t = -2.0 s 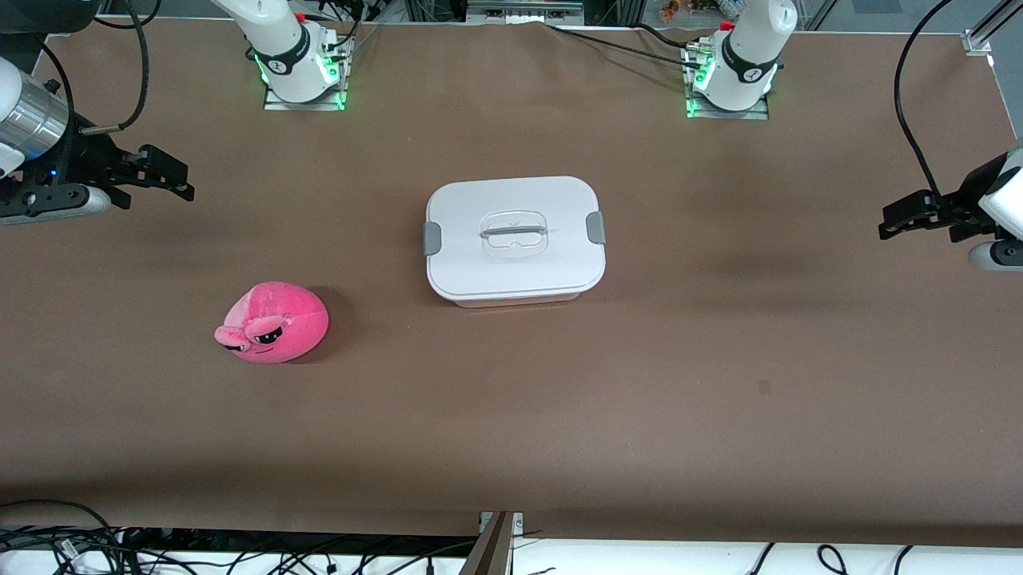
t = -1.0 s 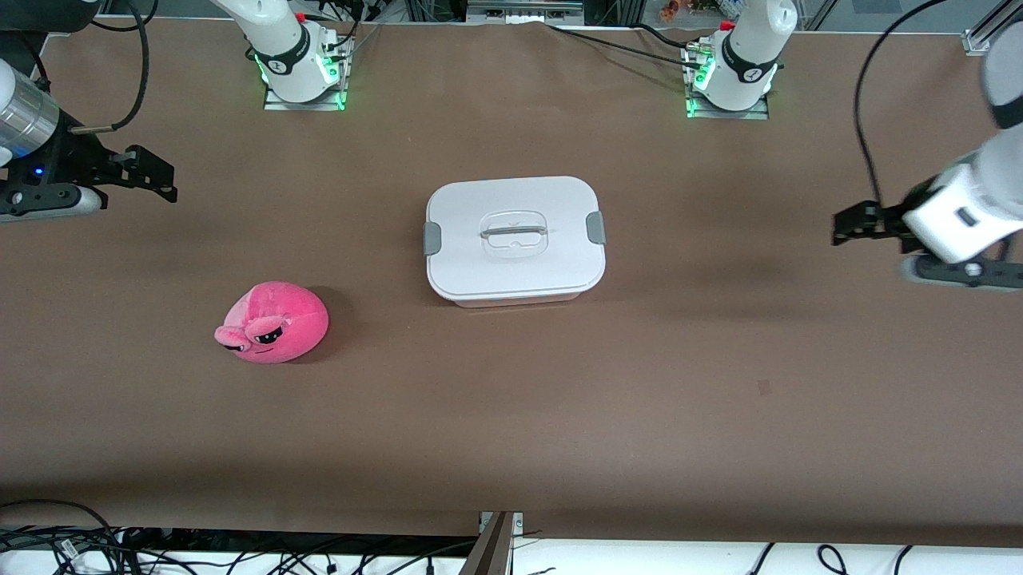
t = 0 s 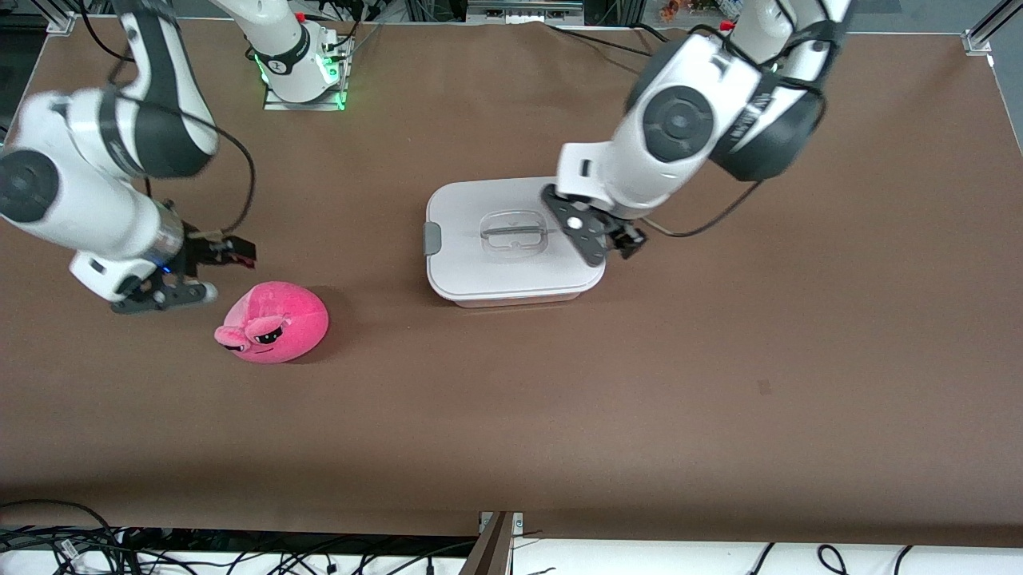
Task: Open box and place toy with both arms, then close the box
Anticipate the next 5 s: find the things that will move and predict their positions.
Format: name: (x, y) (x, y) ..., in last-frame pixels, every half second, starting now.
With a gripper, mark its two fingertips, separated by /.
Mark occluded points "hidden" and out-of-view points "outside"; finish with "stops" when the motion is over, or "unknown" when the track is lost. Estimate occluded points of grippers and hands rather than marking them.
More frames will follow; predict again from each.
white box lid with handle: (515, 238) (515, 238) (515, 238) (515, 238) (515, 238) (518, 239) (602, 260) (718, 278) (820, 285) (849, 288) (846, 289)
pink plush toy: (273, 323) (274, 323) (276, 324) (276, 324) (270, 319) (260, 285) (317, 268) (381, 246) (450, 224) (469, 234) (479, 245)
robot's left gripper: (577, 201)/(609, 245) (526, 208)/(543, 250) (521, 207)/(532, 249) (518, 217)/(524, 246) (515, 228)/(516, 231) (516, 225)/(516, 228) (546, 223)/(547, 227) (723, 266)/(725, 269) (843, 281)/(845, 285) (860, 284)/(861, 288) (859, 285)/(860, 288)
robot's right gripper: (197, 272)/(249, 265) (234, 306)/(281, 298) (242, 316)/(285, 308) (259, 318)/(272, 315) (252, 309)/(256, 308) (239, 275)/(242, 272) (282, 262)/(283, 258) (371, 225)/(371, 221) (465, 191)/(464, 187) (468, 219)/(468, 215) (481, 240)/(481, 235)

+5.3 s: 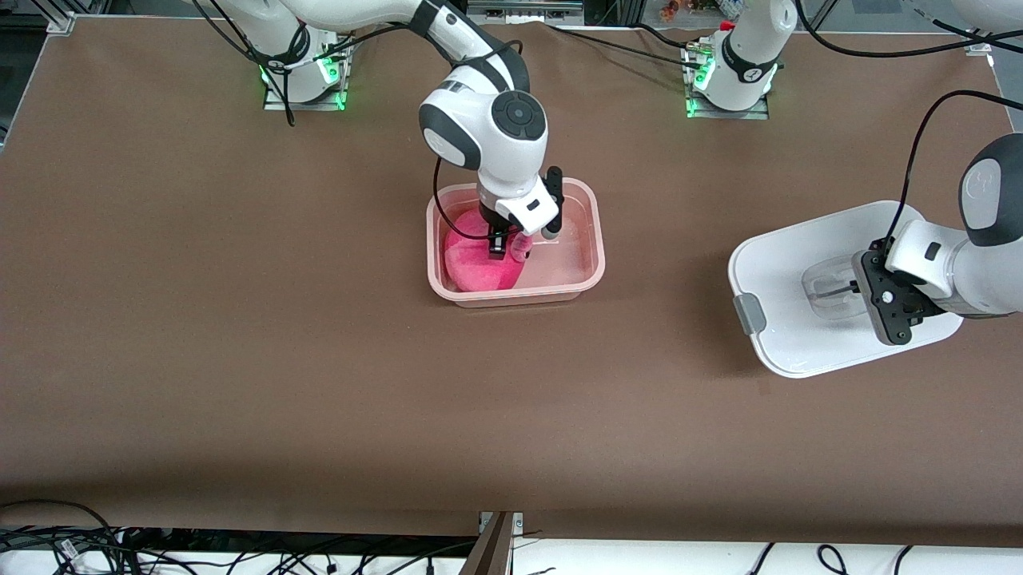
white box lid with handle: (844, 289) (843, 289) (842, 289) (837, 289) (716, 271) (599, 230) (542, 219) (526, 227) (513, 234) stops
pink plush toy: (486, 252) (498, 251) (510, 249) (529, 244) (529, 244) (529, 244) hidden hidden hidden hidden hidden
robot's left gripper: (858, 285)/(860, 288) (858, 285)/(859, 288) (856, 285)/(857, 288) (852, 284)/(853, 288) (722, 264)/(722, 268) (575, 207)/(576, 211) (529, 219)/(529, 223) (513, 220)/(513, 223) stops
robot's right gripper: (493, 254)/(495, 229) (510, 256)/(518, 215) (529, 265)/(540, 227) (495, 280)/(516, 240) (306, 288)/(358, 250) (141, 197)/(206, 174) (103, 183)/(169, 165) (103, 176)/(169, 159) (102, 179)/(168, 163) stops

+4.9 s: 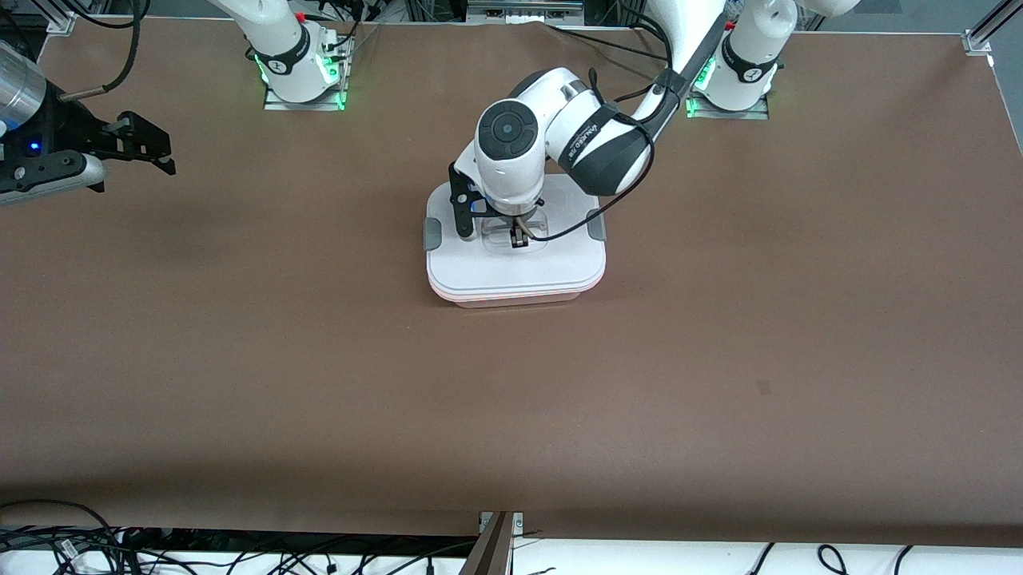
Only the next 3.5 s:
robot's left gripper: (516, 225)/(517, 228) (517, 227)/(518, 231) (517, 229)/(518, 232) (531, 229)/(540, 262) (629, 285)/(659, 331) (767, 330)/(815, 366) (872, 289)/(935, 302) (877, 224)/(942, 230)

